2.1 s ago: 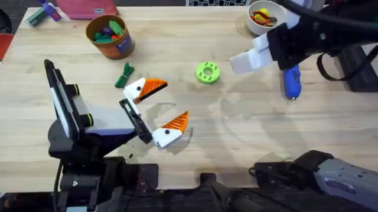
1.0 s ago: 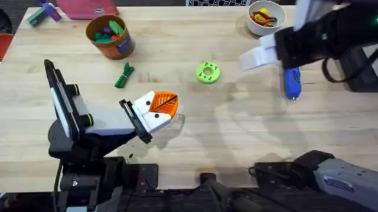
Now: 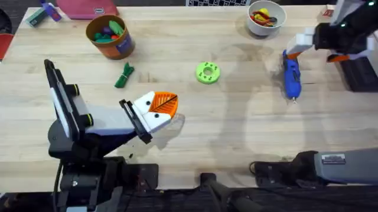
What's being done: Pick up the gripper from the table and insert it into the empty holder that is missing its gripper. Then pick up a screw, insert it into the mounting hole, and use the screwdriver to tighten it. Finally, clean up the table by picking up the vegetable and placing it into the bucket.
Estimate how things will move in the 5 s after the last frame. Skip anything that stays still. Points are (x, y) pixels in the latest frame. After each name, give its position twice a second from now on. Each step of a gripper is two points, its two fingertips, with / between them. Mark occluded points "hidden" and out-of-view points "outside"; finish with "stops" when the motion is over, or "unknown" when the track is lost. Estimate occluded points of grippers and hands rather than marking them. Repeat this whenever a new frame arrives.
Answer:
blue electric screwdriver: (292, 75) (292, 75) (292, 75) (292, 75) (293, 74) (311, 19) (261, 2) (215, 2) (185, 7) (154, 30) (121, 39)
right gripper: (287, 58)/(327, 61) (275, 65)/(307, 65) (274, 72)/(303, 73) (280, 71)/(302, 72) (285, 69)/(301, 70) (304, 3)/(324, 4) outside outside outside (129, 7)/(133, 0) (108, 44)/(108, 18)

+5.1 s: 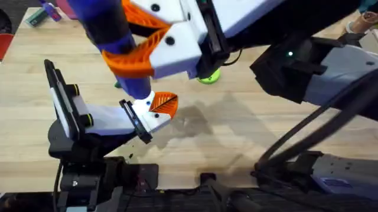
blue electric screwdriver: (115, 40) (115, 40) (115, 39) (115, 40) (119, 46) (123, 51) (124, 52) (126, 55) (126, 57) (125, 54) (124, 51)
right gripper: (103, 53)/(102, 22) (102, 52)/(101, 23) (101, 51)/(101, 23) (102, 52)/(102, 25) (109, 58)/(107, 31) (116, 64)/(113, 38) (120, 66)/(116, 38) (122, 72)/(118, 42) (122, 73)/(119, 44) (121, 69)/(117, 40) (119, 66)/(116, 37)

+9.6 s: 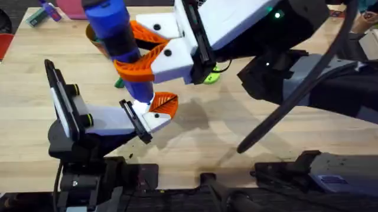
blue electric screwdriver: (120, 48) (120, 50) (120, 51) (120, 51) (120, 51) (134, 31) (184, 26) (250, 28) (259, 47) (262, 59) (258, 60)
left gripper: (177, 95)/(178, 97) (177, 95)/(178, 97) (177, 96)/(178, 98) (177, 96)/(178, 98) (177, 96)/(178, 98) (177, 96)/(178, 98) (177, 96)/(178, 98) (177, 96)/(178, 98) (177, 96)/(178, 98) (175, 94)/(180, 100) (171, 88)/(185, 106)
right gripper: (114, 61)/(111, 34) (114, 62)/(111, 37) (114, 61)/(111, 37) (114, 61)/(111, 37) (114, 62)/(111, 37) (125, 38)/(124, 12) (168, 10)/(174, 1) (230, 20)/(241, 11) (243, 48)/(249, 35) (248, 58)/(253, 42) (243, 44)/(250, 25)

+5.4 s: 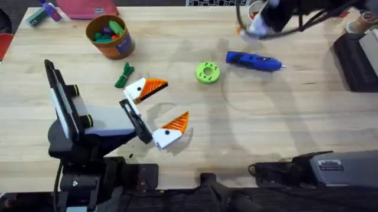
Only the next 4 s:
green toy vegetable bundle: (125, 75) (125, 75) (125, 75) (125, 75) (124, 75) (117, 61) (104, 30) (98, 21) (100, 28)
left gripper: (168, 84)/(188, 111) (134, 69)/(165, 84) (136, 61)/(136, 77) (129, 63)/(138, 78) (124, 67)/(135, 78) (116, 59)/(125, 64) (104, 29)/(112, 33) (99, 19)/(106, 24) (95, 22)/(112, 30)
right gripper: (239, 32)/(248, 12) (261, 16)/(266, 0) (258, 63)/(260, 50) (257, 66)/(259, 54) stops

